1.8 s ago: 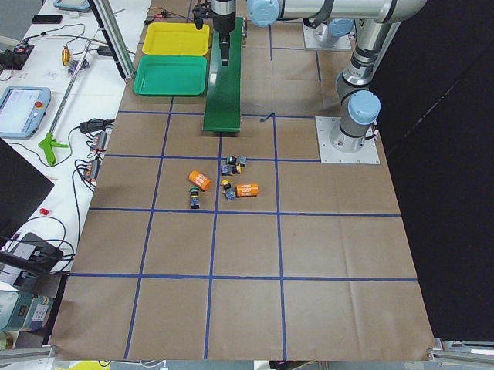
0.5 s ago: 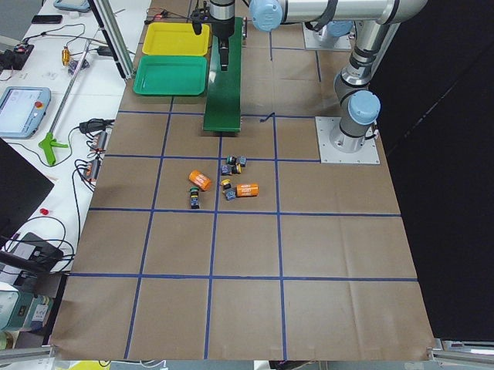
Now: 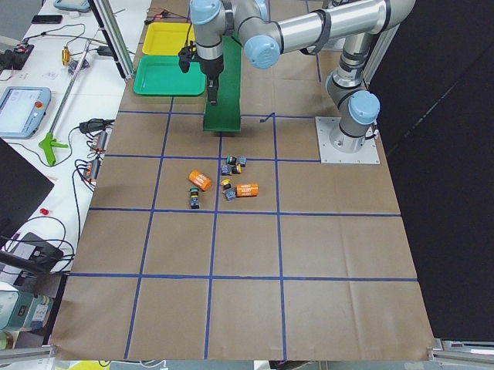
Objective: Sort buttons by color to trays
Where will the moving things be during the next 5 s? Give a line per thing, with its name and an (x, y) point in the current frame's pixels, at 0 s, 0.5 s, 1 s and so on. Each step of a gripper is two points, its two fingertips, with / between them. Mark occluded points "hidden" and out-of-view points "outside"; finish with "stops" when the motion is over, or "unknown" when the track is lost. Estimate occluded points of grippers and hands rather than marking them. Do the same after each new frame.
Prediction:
green push button: (236, 161) (236, 161) (236, 161) (235, 161) (233, 159) (231, 158) (229, 150) (227, 129) (225, 107) (222, 107) (222, 103)
robot's left gripper: (215, 103)/(217, 85) (215, 139)/(219, 121) (222, 157)/(225, 140) (229, 163)/(233, 147) (230, 167)/(233, 153) (228, 166)/(230, 159) (219, 154)/(222, 148) (216, 124)/(221, 119) (221, 107)/(228, 105) (219, 106)/(227, 105) (216, 105)/(227, 105)

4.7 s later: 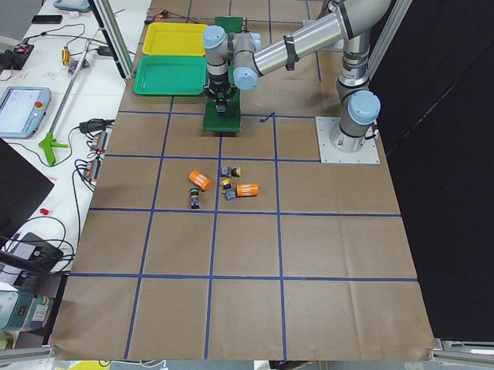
green push button: (221, 107) (222, 100) (223, 93) (224, 86) (224, 79) (225, 71) (225, 65) (225, 60) (226, 52) hidden hidden
yellow push button: (231, 172) (231, 172) (231, 172) (231, 172) (231, 172) (231, 172) (230, 171) (230, 170) (221, 159) (216, 142) (214, 122)
robot's left gripper: (219, 106)/(226, 105) (212, 103)/(228, 103) (202, 118)/(222, 112) (209, 152)/(223, 139) (220, 168)/(225, 151) (226, 175)/(228, 158) (227, 178)/(227, 162) (225, 176)/(226, 167) (216, 164)/(219, 157) (204, 143)/(211, 138) (202, 118)/(211, 117)
robot's right gripper: outside outside outside outside (238, 9)/(221, 8) (239, 14)/(222, 13) (240, 21)/(222, 20) (237, 36)/(220, 35) (234, 49)/(217, 48) (234, 45)/(219, 45) (233, 43)/(225, 43)

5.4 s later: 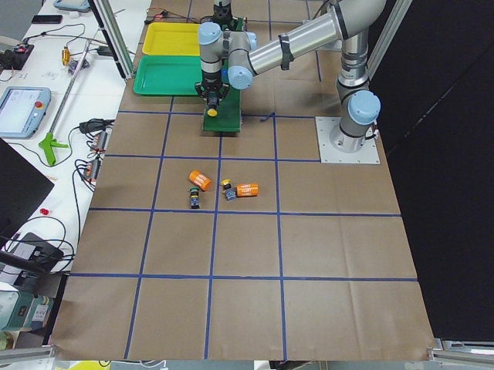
green push button: hidden hidden hidden (174, 53) (174, 65) (174, 69) stops
yellow push button: (212, 107) (216, 102) (220, 97) (223, 91) (223, 84) (224, 78) (224, 73) hidden hidden hidden hidden
orange cylinder: (200, 180) (200, 180) (200, 180) (200, 180) (200, 180) (200, 180) (201, 180) (200, 165) (199, 141) (201, 121) (213, 111)
robot's left gripper: (211, 105)/(220, 105) (218, 104)/(227, 104) (203, 106)/(224, 104) (194, 141)/(213, 133) (191, 173)/(209, 161) (192, 184)/(208, 171) (195, 187)/(208, 177) (196, 182)/(205, 175) (192, 143)/(203, 139) (200, 107)/(211, 106) (220, 103)/(230, 102)
robot's right gripper: (231, 37)/(224, 37) (218, 21)/(211, 20) (190, 33)/(182, 31) (179, 58)/(172, 57) (188, 52)/(171, 49) (211, 22)/(193, 22) (233, 12)/(215, 13) (231, 30)/(214, 30) (231, 49)/(214, 48) (233, 53)/(217, 52) (229, 44)/(221, 44)

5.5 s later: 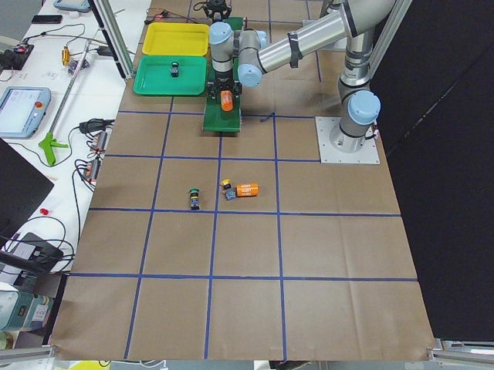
yellow push button: hidden (201, 12) (194, 25) (187, 39) (184, 44) stops
orange cylinder: (226, 100) (224, 96) (225, 86) (226, 77) (226, 70) (227, 63) (227, 56) (227, 49) (228, 42) (228, 36) (229, 30)
green push button: (194, 198) (194, 198) (194, 198) (194, 198) (194, 198) (194, 198) (192, 176) (190, 153) (192, 133) (204, 121) (216, 110)
robot's left gripper: (220, 103)/(233, 103) (204, 117)/(224, 113) (197, 153)/(217, 145) (188, 180)/(211, 173) (181, 193)/(204, 190) (179, 198)/(201, 197) (187, 201)/(198, 200) (188, 180)/(196, 180) (189, 125)/(197, 125) (211, 107)/(218, 107) (217, 108)/(224, 109)
robot's right gripper: (223, 29)/(216, 28) (201, 17)/(193, 15) (188, 35)/(180, 34) (192, 38)/(179, 37) (209, 13)/(191, 13) (233, 1)/(214, 2) (242, 4)/(224, 5) (242, 4)/(224, 5) (240, 4)/(222, 5) stops

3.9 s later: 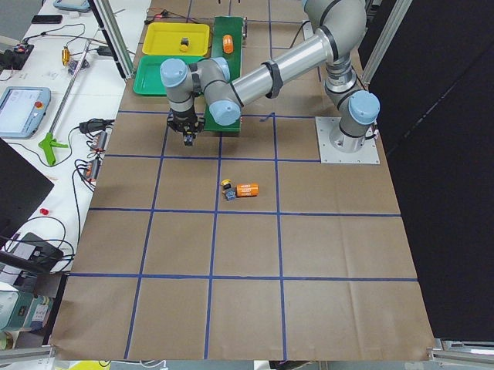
orange cylinder: (228, 44) (228, 38) (229, 32) (229, 26) (230, 21) (230, 16) (230, 12) stops
green push button: (188, 136) (201, 124) (213, 113) (222, 102) (222, 94) (223, 85) (224, 80) (224, 74) (224, 67) (225, 61) (225, 57)
orange cylinder: (247, 190) (247, 190) (247, 190) (247, 190) (247, 190) (247, 190) (247, 190) (247, 191) (248, 192) (247, 191) (239, 172)
robot's left gripper: (186, 138)/(194, 138) (206, 107)/(213, 107) (217, 108)/(224, 109) (208, 109)/(226, 109) (203, 127)/(224, 124) (215, 170)/(233, 158) (234, 194)/(244, 175) (240, 200)/(247, 181) (242, 198)/(246, 186) (236, 192)/(241, 182) (219, 159)/(229, 152)
robot's right gripper: (240, 4)/(222, 5) (239, 4)/(221, 5) (239, 3)/(220, 3) (240, 3)/(222, 4) (239, 4)/(221, 4) (239, 6)/(221, 5) (238, 13)/(219, 13) (235, 21)/(217, 21) (235, 28)/(217, 27) (235, 47)/(217, 46) (237, 56)/(220, 55)

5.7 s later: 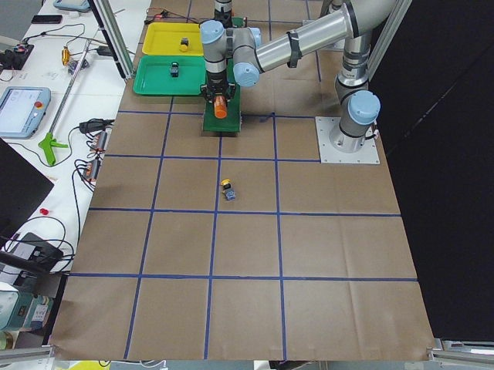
green push button: hidden (215, 22) (196, 26) (184, 42) (178, 65) (181, 71) (184, 76) (186, 80) stops
orange cylinder: (220, 106) (222, 107) (223, 103) (223, 95) (224, 87) (225, 79) (226, 72) (226, 65) (226, 58) hidden hidden
yellow push button: (228, 190) (228, 190) (228, 190) (228, 190) (228, 190) (227, 189) (226, 187) (222, 175) (211, 133) (214, 119) (218, 108)
robot's left gripper: (215, 108)/(226, 107) (218, 108)/(229, 108) (210, 108)/(230, 108) (207, 140)/(227, 135) (213, 176)/(233, 167) (215, 192)/(236, 184) (220, 193)/(232, 189) (215, 179)/(225, 177) (206, 134)/(215, 134) (212, 112)/(221, 112) (215, 106)/(228, 106)
robot's right gripper: (228, 45)/(222, 45) (225, 36)/(219, 35) (203, 26)/(197, 25) (180, 45)/(174, 43) (180, 63)/(174, 61) (194, 48)/(177, 45) (209, 17)/(191, 17) (236, 5)/(218, 6) (240, 12)/(223, 13) (245, 8)/(228, 10) (244, 6)/(226, 6)

